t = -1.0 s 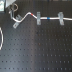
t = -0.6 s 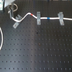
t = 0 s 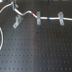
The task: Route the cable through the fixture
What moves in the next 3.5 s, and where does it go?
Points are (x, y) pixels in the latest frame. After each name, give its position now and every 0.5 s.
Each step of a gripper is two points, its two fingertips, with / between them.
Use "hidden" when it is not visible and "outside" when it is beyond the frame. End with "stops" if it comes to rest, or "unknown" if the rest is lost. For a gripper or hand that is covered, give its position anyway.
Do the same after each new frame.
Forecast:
robot gripper: (14, 10)/(15, 10) (18, 10)/(19, 9) (19, 12)/(20, 11) (19, 14)/(20, 13) (18, 16)/(20, 15) (17, 14)/(18, 15) (17, 14)/(18, 14) (17, 13)/(18, 14)

